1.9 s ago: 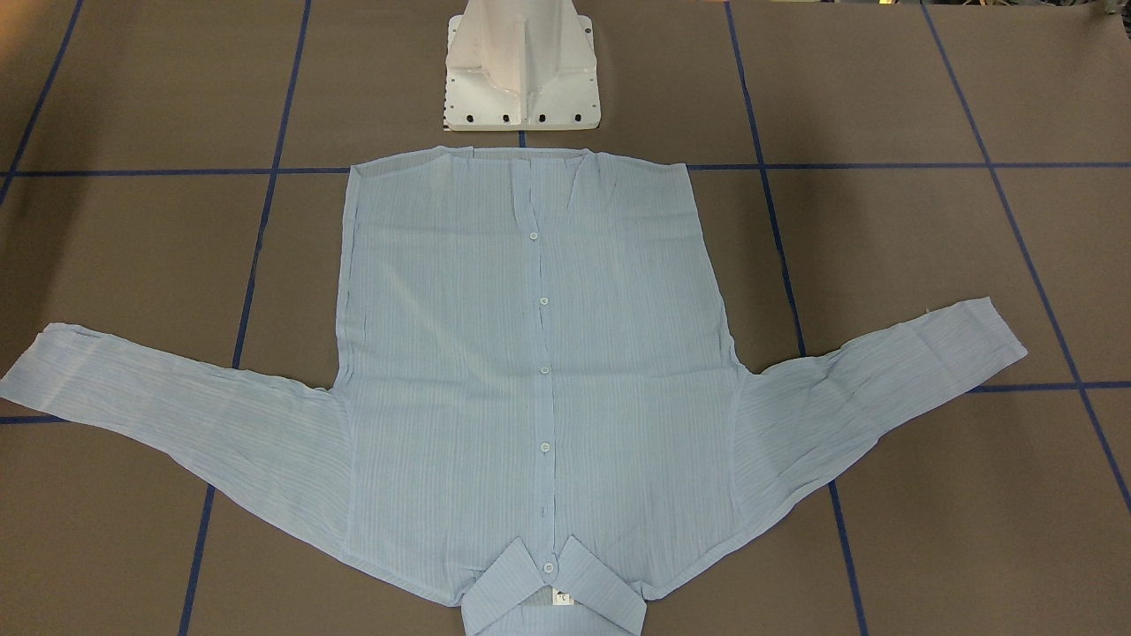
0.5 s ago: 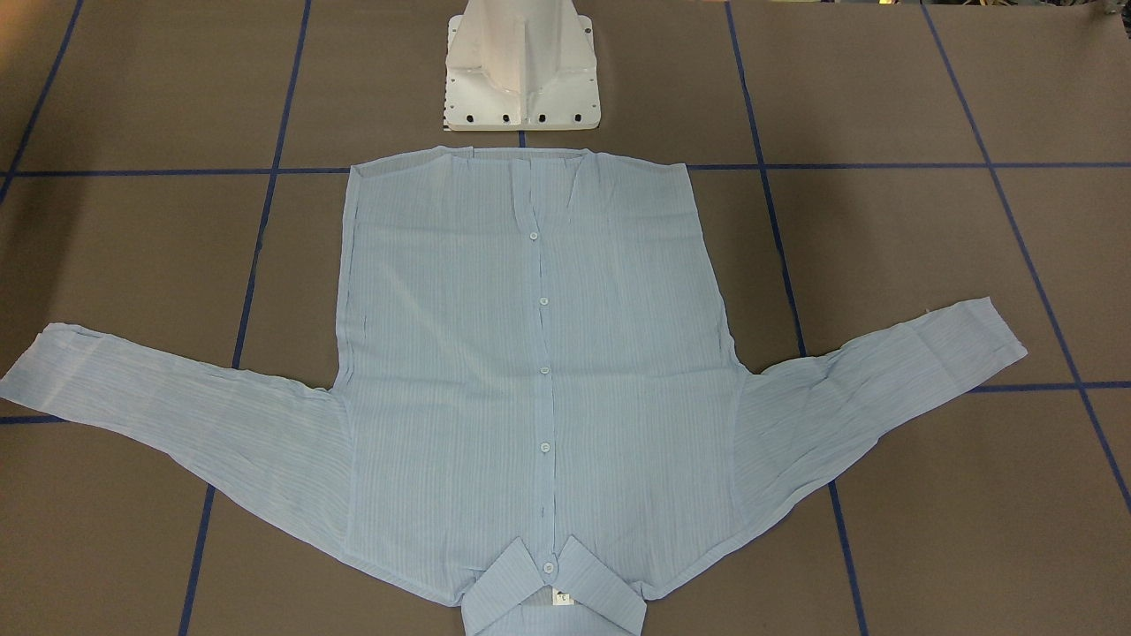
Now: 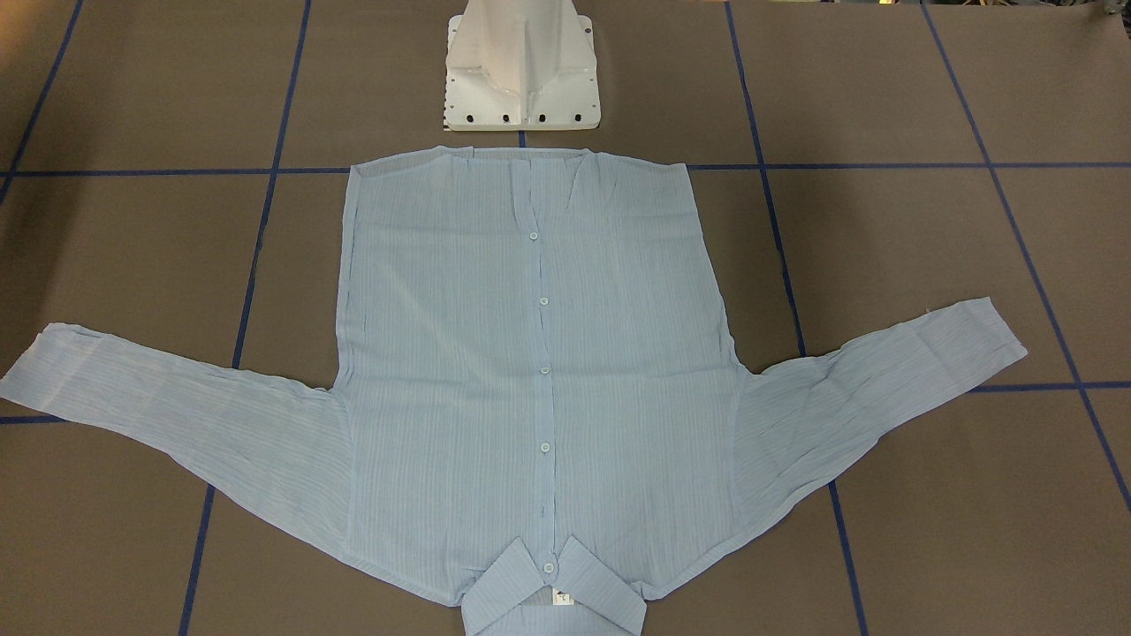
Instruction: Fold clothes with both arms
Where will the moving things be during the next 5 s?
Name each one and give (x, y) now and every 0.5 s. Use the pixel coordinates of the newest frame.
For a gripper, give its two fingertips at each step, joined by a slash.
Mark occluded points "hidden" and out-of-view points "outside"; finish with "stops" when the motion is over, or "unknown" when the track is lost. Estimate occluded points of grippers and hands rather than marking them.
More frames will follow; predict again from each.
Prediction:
light blue button-up shirt: (534, 389) (534, 389) (534, 389) (534, 389) (534, 389) (534, 389) (534, 389) (534, 389) (541, 388) (557, 388) (572, 387)
robot's right gripper: outside outside (30, 329)/outside (65, 336)/(8, 343) (61, 340)/(27, 344) (58, 341)/(33, 344) (51, 343)/(39, 344) (60, 342)/(59, 342) (114, 336)/(113, 336) (312, 357)/(311, 358) (514, 389)/(513, 390)

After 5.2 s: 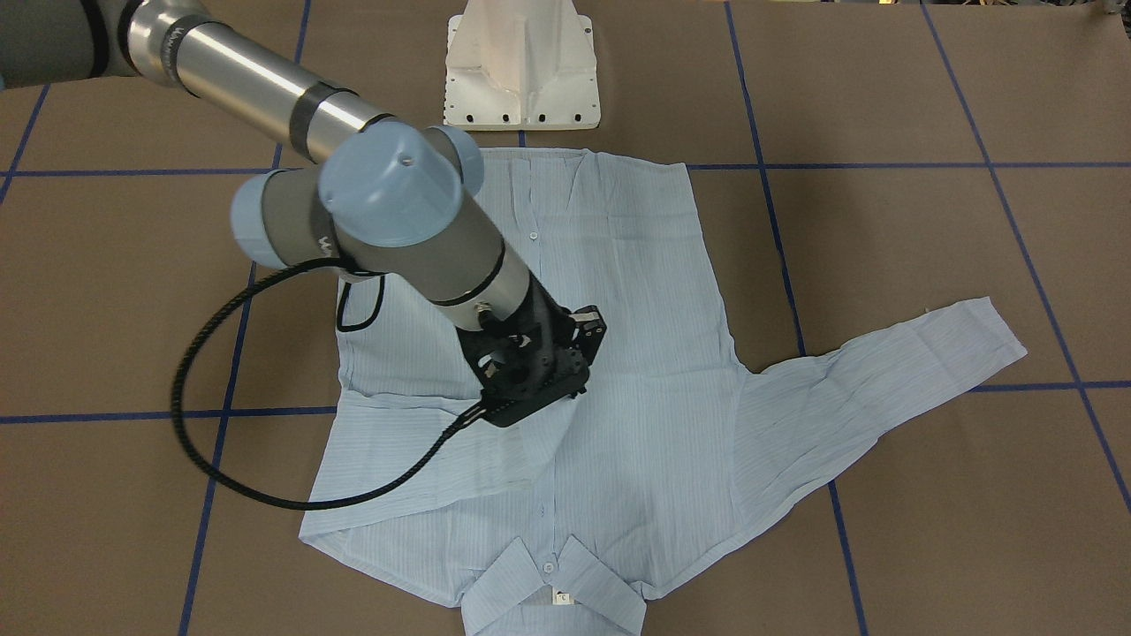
robot's right gripper: (570, 390)/(569, 391) (658, 381)/(657, 381) (663, 380)/(661, 381) (708, 353)/(658, 382) (686, 366)/(622, 392) (664, 393)/(599, 401) (658, 404)/(595, 407) (666, 408)/(604, 412) (690, 404)/(627, 411) (751, 369)/(686, 382) (778, 344)/(707, 358)

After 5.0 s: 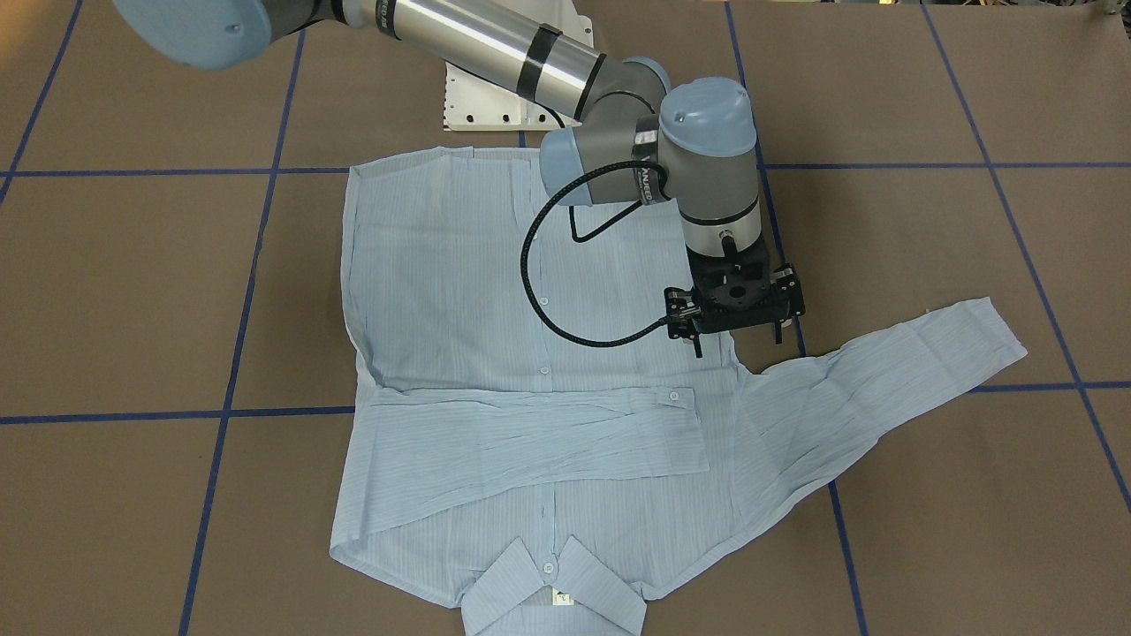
robot's left gripper: outside outside/(1129, 255) (1076, 262)/(1033, 277) (1035, 274)/(999, 292) (1014, 297)/(986, 312) (1006, 304)/(982, 316) (999, 305)/(978, 315) (993, 307)/(979, 314) (986, 309)/(982, 311) (971, 307)/(971, 308) (921, 354)/(920, 355)
robot's right gripper: (777, 343)/(705, 356) (684, 332)/(609, 342) (508, 303)/(429, 319) (431, 290)/(351, 309) (428, 290)/(348, 309) (428, 289)/(349, 309) (429, 289)/(350, 308) (429, 288)/(350, 308) (429, 289)/(349, 308) (413, 290)/(334, 309) (325, 304)/(243, 320)

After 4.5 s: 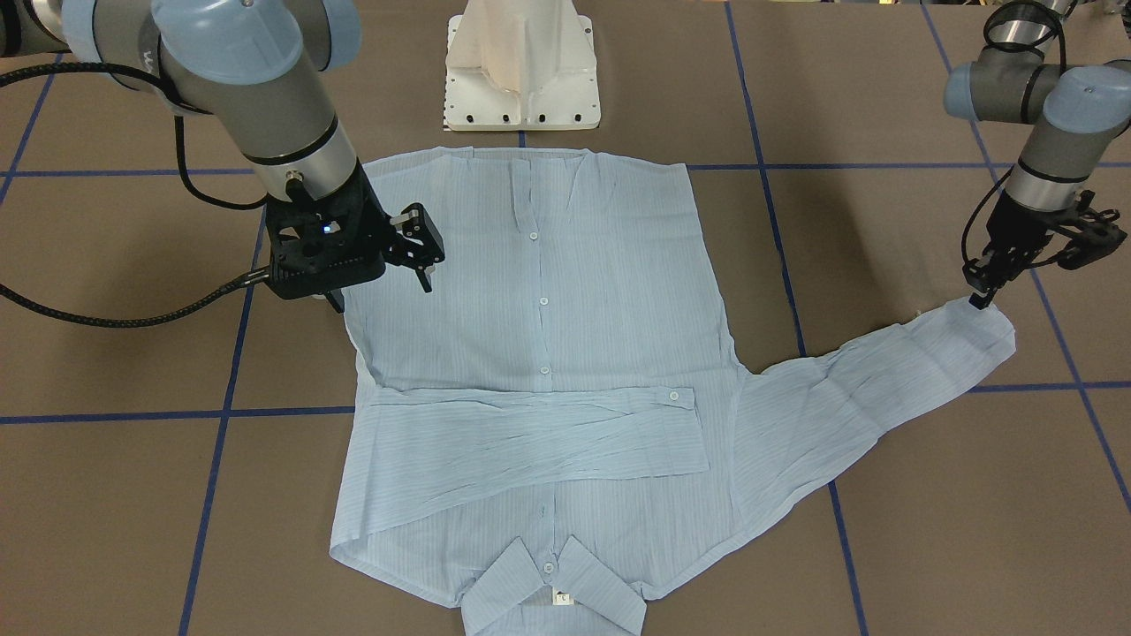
light blue button-up shirt: (581, 385) (569, 385) (557, 385) (550, 385) stops
robot's left gripper: (972, 307)/(971, 308) (922, 354)/(921, 354) (776, 409)/(775, 410) (567, 421)/(566, 421) (532, 403)/(531, 404) (480, 374)/(478, 374) (514, 368)/(463, 377) (559, 357)/(496, 364) (676, 280)/(615, 282) (744, 213)/(685, 213) (742, 205)/(683, 204)
robot's right gripper: (414, 290)/(334, 309) (326, 304)/(244, 319) (229, 310)/(142, 326) (198, 310)/(110, 326) (197, 312)/(109, 328) (196, 311)/(109, 327) (197, 310)/(110, 327) (200, 310)/(117, 326) (277, 261)/(206, 275) (379, 202)/(319, 209) (387, 182)/(331, 184)

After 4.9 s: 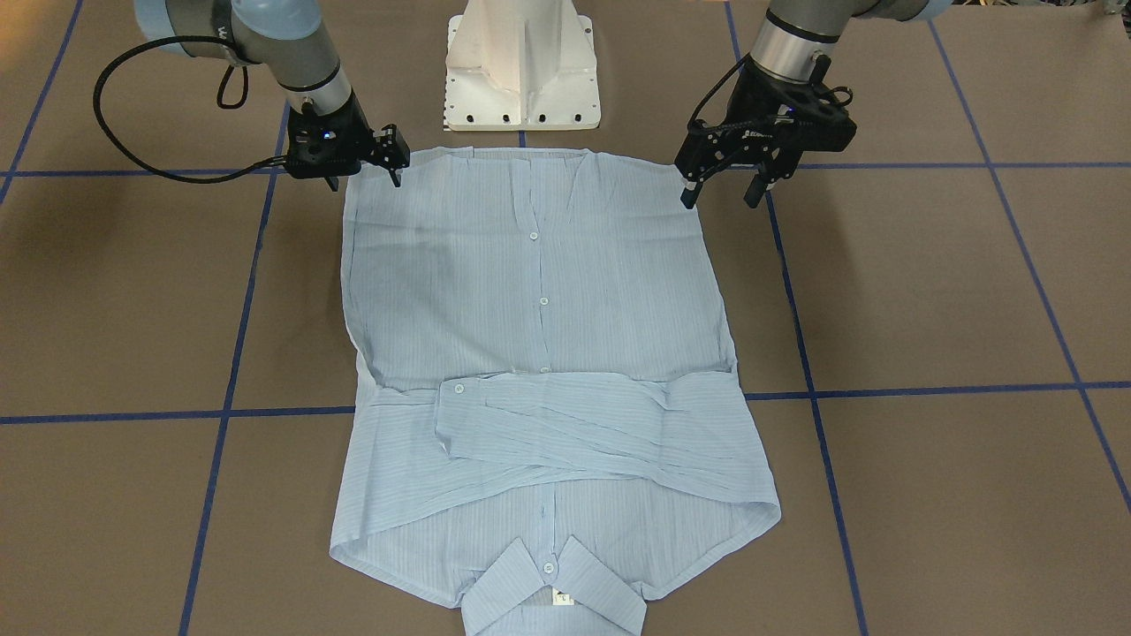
robot's left gripper: (744, 206)/(685, 205) (739, 203)/(680, 201) (739, 203)/(680, 201) (739, 203)/(680, 201) (740, 204)/(680, 202) (739, 203)/(681, 202) (708, 165)/(659, 173) (696, 145)/(652, 155) (698, 154)/(659, 164) (700, 162)/(665, 172) (697, 166)/(665, 174)
robot's right gripper: (392, 182)/(336, 185) (378, 184)/(326, 185) (371, 187)/(331, 187) (360, 187)/(345, 187) (359, 185)/(349, 185) (362, 181)/(361, 181) stops

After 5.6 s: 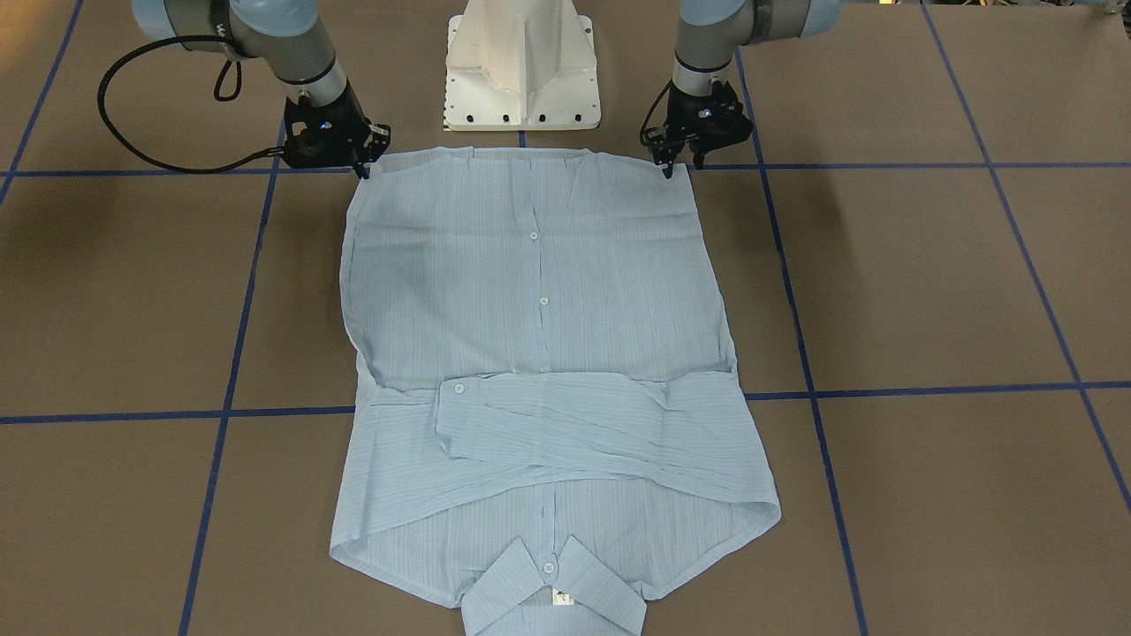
robot's left gripper: (695, 170)/(667, 178) (695, 174)/(670, 180) (692, 176)/(673, 181) (682, 179)/(680, 179) (681, 180)/(681, 180) (691, 184)/(691, 184) (706, 191)/(705, 191) (698, 185)/(697, 185) (691, 168)/(690, 168) (689, 159)/(689, 159) (703, 159)/(702, 158)
robot's right gripper: (366, 178)/(365, 178) (365, 178)/(365, 178) (365, 178)/(364, 179) (364, 179)/(364, 179) (363, 181)/(363, 181) (354, 189)/(353, 189) (345, 193)/(345, 193) (343, 195)/(343, 195) (338, 193)/(337, 193) (331, 194)/(331, 194) (306, 202)/(305, 202)

